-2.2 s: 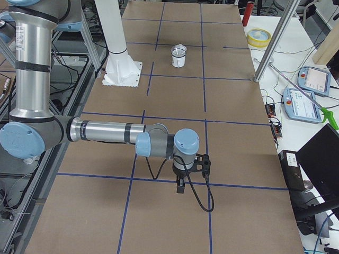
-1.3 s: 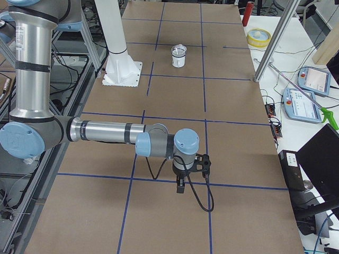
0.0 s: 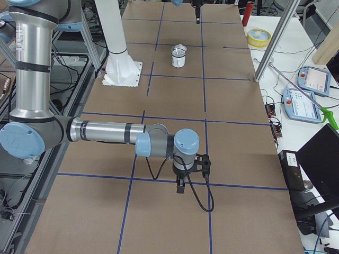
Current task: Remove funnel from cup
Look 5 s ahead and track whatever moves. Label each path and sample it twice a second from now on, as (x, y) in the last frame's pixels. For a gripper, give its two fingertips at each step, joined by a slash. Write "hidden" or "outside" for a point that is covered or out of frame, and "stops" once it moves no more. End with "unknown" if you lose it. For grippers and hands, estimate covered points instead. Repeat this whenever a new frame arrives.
clear funnel: (179, 53) (179, 53) (179, 53) (179, 53) (180, 48) (181, 44) (192, 44) (205, 46) (218, 49) (219, 52) (219, 55)
robot's left gripper: (197, 24)/(196, 26) (186, 42)/(188, 48) (180, 51)/(181, 58) (178, 55)/(179, 60) (178, 58)/(178, 58) (181, 52)/(181, 52) (195, 32)/(195, 33) (213, 36)/(213, 36) (221, 46)/(222, 46) (222, 50)/(222, 49) (220, 51)/(222, 50)

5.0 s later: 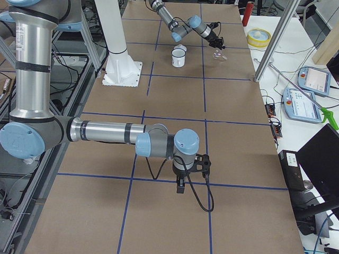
robot's left gripper: (221, 51)/(222, 50) (215, 45)/(221, 43) (205, 36)/(208, 38) (196, 32)/(195, 37) (187, 32)/(186, 38) (179, 42)/(180, 48) (178, 45)/(179, 51) (178, 45)/(179, 50) (178, 45)/(178, 50) stops

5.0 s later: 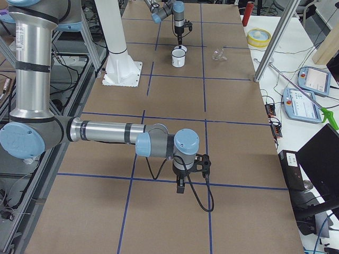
white lid with knob: (180, 49) (181, 44) (183, 40) (184, 36) (182, 41) (181, 46) (179, 50) stops
robot's left gripper: (178, 47)/(179, 50) (179, 47)/(179, 49) (181, 43)/(182, 45) (182, 33)/(182, 35) (177, 38)/(178, 40) (178, 45)/(179, 48) (178, 47)/(179, 50) stops

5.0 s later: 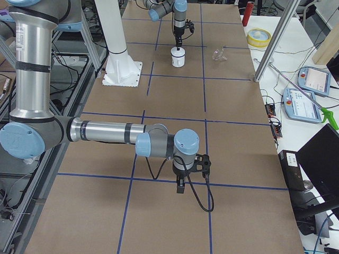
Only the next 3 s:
robot's left gripper: (176, 49)/(177, 52) (177, 50)/(177, 52) (177, 48)/(179, 53) (180, 38)/(180, 44) (190, 21)/(190, 27) (195, 6)/(194, 11) outside/(187, 3)

